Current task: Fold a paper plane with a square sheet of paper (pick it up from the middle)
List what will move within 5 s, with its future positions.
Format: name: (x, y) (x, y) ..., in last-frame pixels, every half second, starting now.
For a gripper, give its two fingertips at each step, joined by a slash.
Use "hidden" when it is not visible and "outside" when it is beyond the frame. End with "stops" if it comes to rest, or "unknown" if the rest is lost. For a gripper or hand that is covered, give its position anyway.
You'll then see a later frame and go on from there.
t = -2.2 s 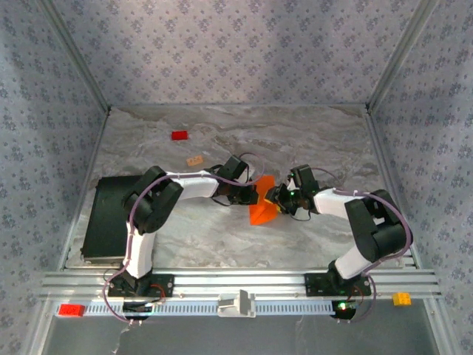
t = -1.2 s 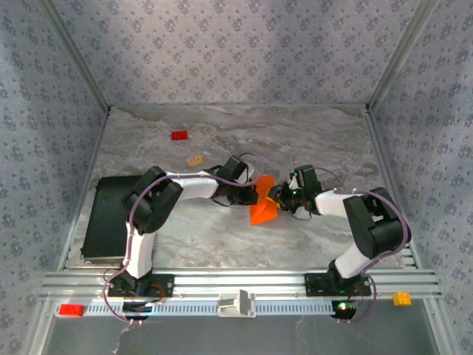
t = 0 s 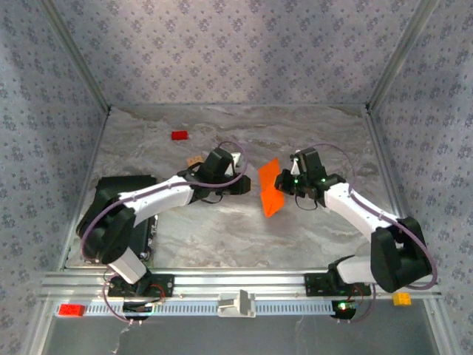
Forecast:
orange paper sheet: (271, 187) (288, 184) (270, 192) (260, 197) (261, 195) (259, 195) stops
robot's left gripper: (244, 186)/(249, 186) (209, 182)/(215, 181) (182, 185)/(189, 182) (187, 191)/(196, 188) (216, 192)/(223, 189) (223, 193)/(230, 190) (231, 194)/(239, 191) (239, 197)/(247, 193) (242, 200)/(247, 198) (245, 202)/(250, 200) (247, 202)/(250, 200)
robot's right gripper: (276, 184)/(276, 184) (293, 178)/(293, 178) (264, 193)/(265, 193) (254, 191)/(263, 191) (264, 193)/(272, 197) (261, 187)/(270, 193) (266, 192)/(269, 194) (266, 199)/(267, 200) stops

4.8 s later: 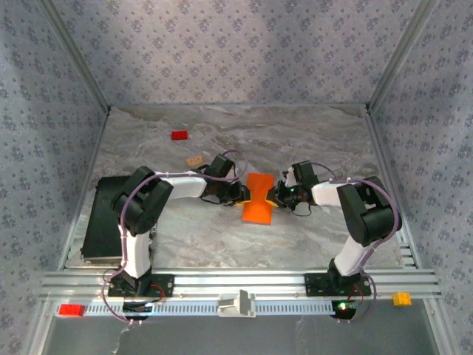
orange paper sheet: (259, 198) (259, 198) (253, 201) (253, 201) (253, 201) (253, 201) (253, 201) (252, 200) (251, 201) (249, 203) (246, 209)
robot's left gripper: (246, 202)/(250, 200) (248, 201)/(248, 200) (244, 203)/(244, 203) (243, 204)/(243, 204) (243, 203)/(243, 203) (243, 203)/(243, 203) (243, 203)/(243, 203) (243, 203)/(243, 203) (231, 199)/(241, 193) (223, 192)/(231, 188) (237, 184)/(241, 183)
robot's right gripper: (266, 199)/(267, 200) (265, 198)/(267, 200) (260, 193)/(270, 195) (243, 224)/(252, 214) (238, 225)/(247, 213) (242, 221)/(247, 213) (244, 219)/(247, 215) (246, 217)/(247, 217) (248, 214)/(248, 214) (242, 218)/(242, 218) (241, 221)/(241, 221)

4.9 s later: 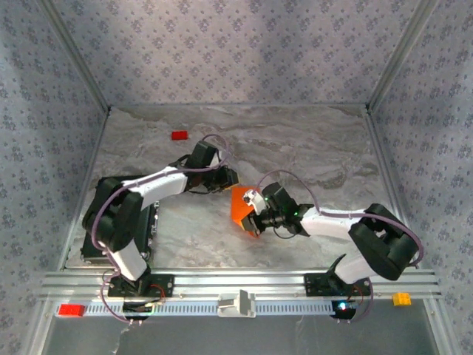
robot's left gripper: (234, 184)/(238, 182) (244, 189)/(247, 188) (244, 196)/(246, 195) stops
robot's right gripper: (241, 223)/(241, 223) (241, 219)/(242, 219) (243, 219)/(243, 218) (251, 215)/(251, 214) (253, 216)/(254, 215) stops

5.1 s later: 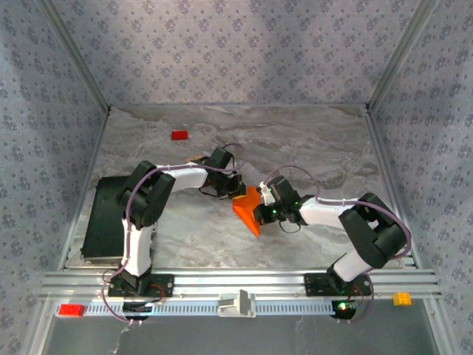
robot's left gripper: (244, 196)/(245, 196) (244, 196)/(245, 196) (243, 195)/(245, 195) (240, 186)/(243, 185) (244, 208)/(244, 207) (247, 207)/(247, 207) (246, 213)/(246, 213) stops

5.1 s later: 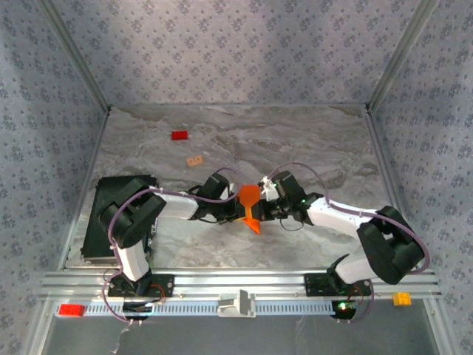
robot's right gripper: (251, 214)/(251, 213) (243, 223)/(243, 223) (248, 229)/(248, 229) (246, 225)/(246, 225) (249, 229)/(249, 229) (256, 234)/(256, 234) (252, 224)/(252, 224) (253, 228)/(253, 228) stops

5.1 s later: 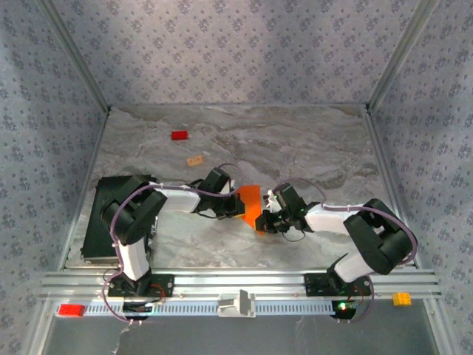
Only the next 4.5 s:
robot's left gripper: (244, 213)/(244, 213) (238, 208)/(238, 207) (233, 199)/(234, 199) (246, 206)/(246, 206) (245, 210)/(245, 210) stops
robot's right gripper: (256, 228)/(256, 228) (256, 227)/(256, 228) (256, 228)/(256, 228) (256, 228)/(256, 228) (257, 228)/(258, 228) (246, 220)/(246, 220) (253, 229)/(253, 229) (257, 227)/(257, 227) (257, 231)/(258, 231) (259, 228)/(259, 228)

